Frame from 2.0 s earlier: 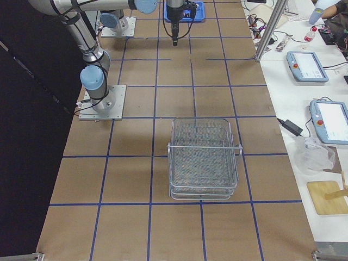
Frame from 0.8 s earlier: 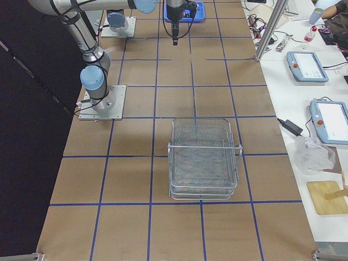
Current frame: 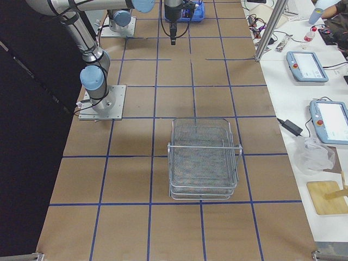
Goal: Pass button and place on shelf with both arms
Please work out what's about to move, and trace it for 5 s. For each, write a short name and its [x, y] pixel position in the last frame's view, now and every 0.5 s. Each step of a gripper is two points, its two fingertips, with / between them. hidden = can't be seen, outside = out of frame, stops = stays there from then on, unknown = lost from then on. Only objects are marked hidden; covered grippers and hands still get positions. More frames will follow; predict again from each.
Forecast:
black two-finger gripper: [173, 45]/[173, 41] [173, 45]/[173, 41] [173, 45]/[173, 42] [173, 46]/[173, 43] [174, 48]/[174, 44] [175, 50]/[175, 46] [176, 52]/[176, 49] [179, 47]/[178, 44] [183, 40]/[180, 37] [187, 29]/[188, 26] [191, 17]/[195, 16]

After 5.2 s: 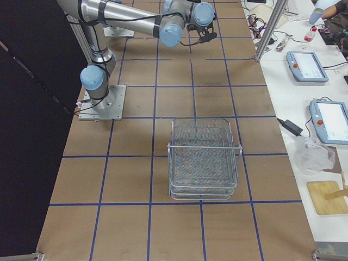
black two-finger gripper: [193, 13]/[198, 12] [195, 11]/[201, 11] [196, 10]/[203, 9] [197, 8]/[204, 8] [197, 7]/[204, 7] [197, 7]/[204, 7] [198, 7]/[203, 7] [199, 7]/[203, 7] [198, 17]/[202, 16] [197, 41]/[199, 39] [196, 65]/[196, 62]

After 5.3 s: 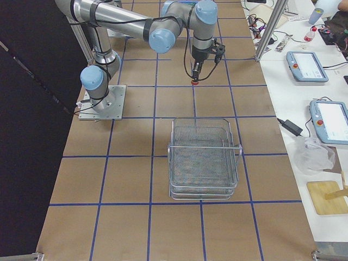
red and blue push button: [195, 80] [196, 100] [198, 119] [197, 122] stops
black two-finger gripper: [195, 82]/[195, 78] [197, 101]/[196, 97] [199, 121]/[198, 116] [198, 125]/[197, 120] [198, 129]/[196, 122] [195, 124]/[194, 118] [191, 110]/[191, 104] [184, 81]/[184, 76] [177, 51]/[177, 47] [171, 45]/[171, 41] [168, 44]/[168, 40]

